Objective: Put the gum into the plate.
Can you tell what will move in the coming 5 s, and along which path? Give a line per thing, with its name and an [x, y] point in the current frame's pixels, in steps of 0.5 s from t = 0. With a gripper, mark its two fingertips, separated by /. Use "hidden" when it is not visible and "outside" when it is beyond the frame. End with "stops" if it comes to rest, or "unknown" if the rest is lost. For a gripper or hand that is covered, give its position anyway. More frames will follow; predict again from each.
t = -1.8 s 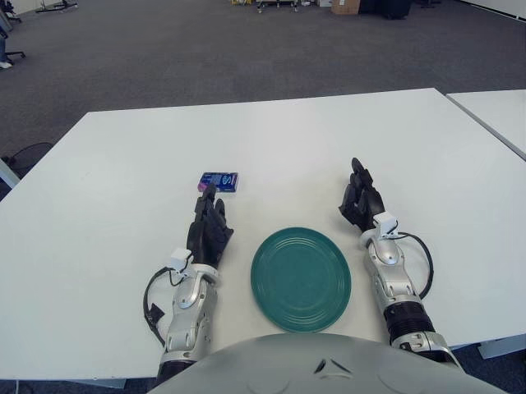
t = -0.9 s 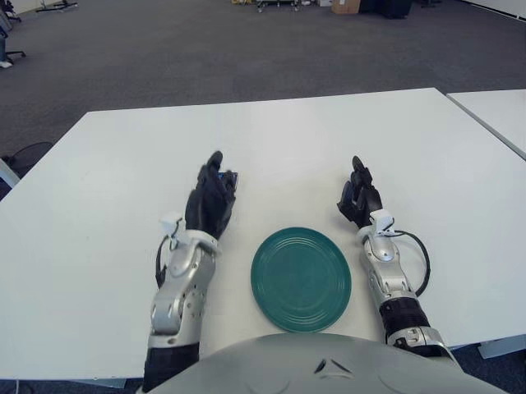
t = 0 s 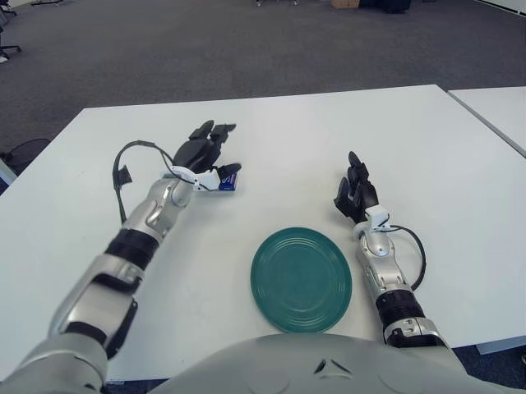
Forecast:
blue gum pack: [219, 182] [219, 182] [219, 182] [219, 182] [219, 182] [219, 181] [222, 179] [226, 174] [229, 157] [243, 124] [278, 153]
left gripper: [241, 166]/[235, 126] [231, 174]/[232, 136] [222, 182]/[228, 146] [216, 192]/[224, 158] [217, 200]/[223, 166] [219, 198]/[224, 166] [219, 192]/[224, 167] [226, 186]/[228, 162] [233, 170]/[233, 144] [248, 141]/[251, 110] [276, 171]/[290, 140]

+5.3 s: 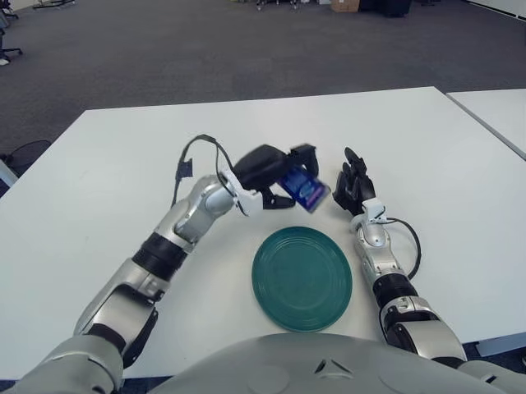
blue gum pack: [301, 185] [309, 235] [302, 267] [299, 278] [301, 277] [309, 283] stops
left gripper: [294, 203]/[316, 174] [296, 246]/[325, 225] [285, 269]/[320, 257] [282, 274]/[316, 268] [283, 274]/[318, 268] [291, 289]/[329, 267] [294, 287]/[338, 262] [287, 281]/[343, 250] [288, 249]/[333, 201] [273, 179]/[277, 128] [252, 186]/[250, 150]
right gripper: [341, 172]/[347, 148] [340, 173]/[349, 147] [340, 173]/[352, 147] [340, 173]/[352, 148] [339, 172]/[352, 148] [340, 170]/[352, 147] [340, 168]/[351, 146] [342, 165]/[350, 145] [346, 159]/[347, 144] [343, 160]/[347, 145] [341, 161]/[345, 146]

